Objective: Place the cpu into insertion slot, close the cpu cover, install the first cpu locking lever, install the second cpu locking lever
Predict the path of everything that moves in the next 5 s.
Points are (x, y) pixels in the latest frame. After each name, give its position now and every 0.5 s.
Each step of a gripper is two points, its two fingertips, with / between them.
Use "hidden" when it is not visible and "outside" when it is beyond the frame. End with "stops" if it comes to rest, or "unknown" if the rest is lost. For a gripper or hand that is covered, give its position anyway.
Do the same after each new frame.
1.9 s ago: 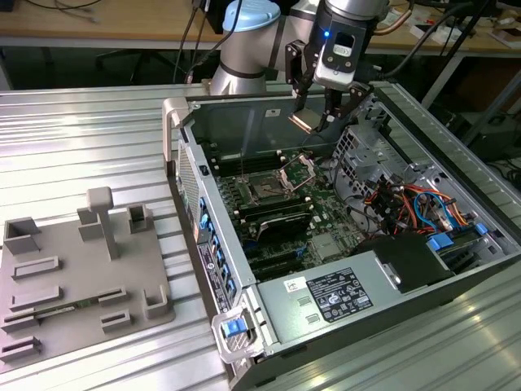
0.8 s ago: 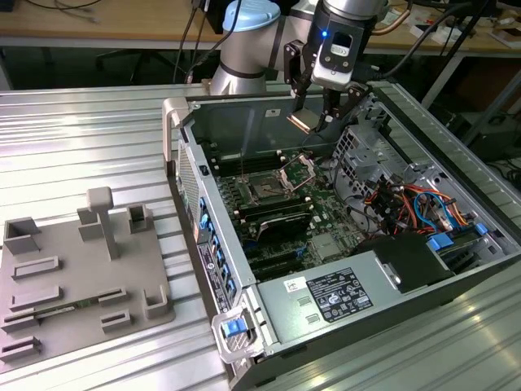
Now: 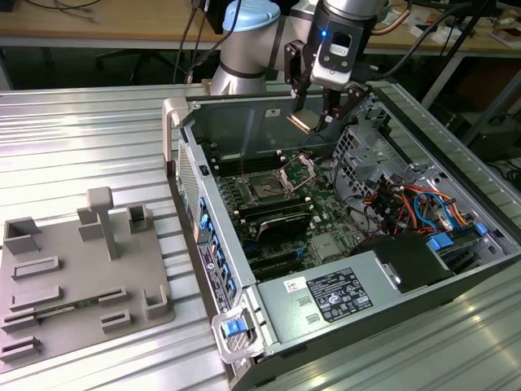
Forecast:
gripper: (320, 126)/(299, 111) (320, 127)/(300, 111) (320, 128)/(301, 111) (319, 128)/(300, 111) (317, 129)/(299, 112) (317, 129)/(299, 112) (317, 129)/(299, 112) (316, 130)/(300, 112) (313, 130)/(297, 113) (311, 132)/(296, 113) (309, 134)/(296, 115)

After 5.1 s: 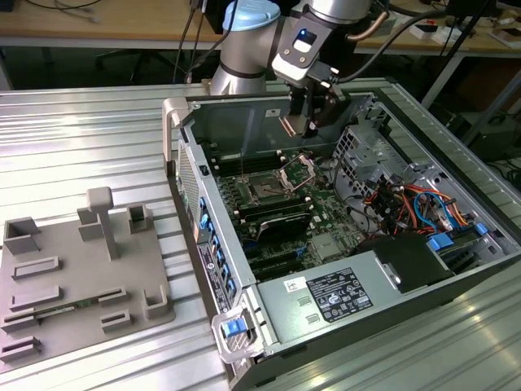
square silver CPU chip: (294, 125) (293, 126) (292, 127) (291, 129) (289, 130) (287, 132) (285, 134) (283, 136) (279, 140) (276, 144) (272, 148)
gripper: (309, 134)/(296, 116) (307, 137)/(295, 119) (307, 139)/(295, 120) (306, 139)/(295, 120) (306, 139)/(295, 120) (304, 138)/(292, 120) (301, 142)/(289, 124) (295, 143)/(283, 125) (292, 145)/(280, 128) (290, 149)/(278, 132) (284, 155)/(273, 137)

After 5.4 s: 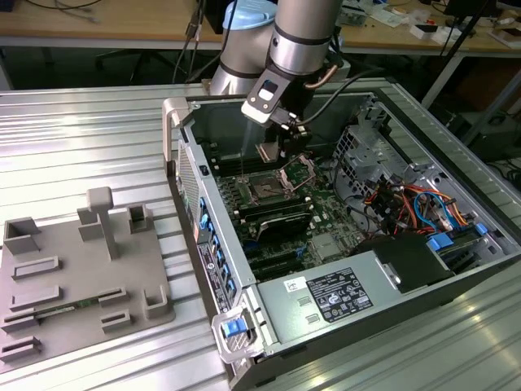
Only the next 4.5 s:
square silver CPU chip: (269, 152) (268, 155) (267, 159) (266, 162) (265, 167) (264, 176) (264, 183) stops
gripper: (283, 158)/(272, 141) (281, 163)/(271, 146) (280, 167)/(270, 150) (279, 171)/(269, 154) (278, 173)/(268, 156) (277, 189)/(268, 172) stops

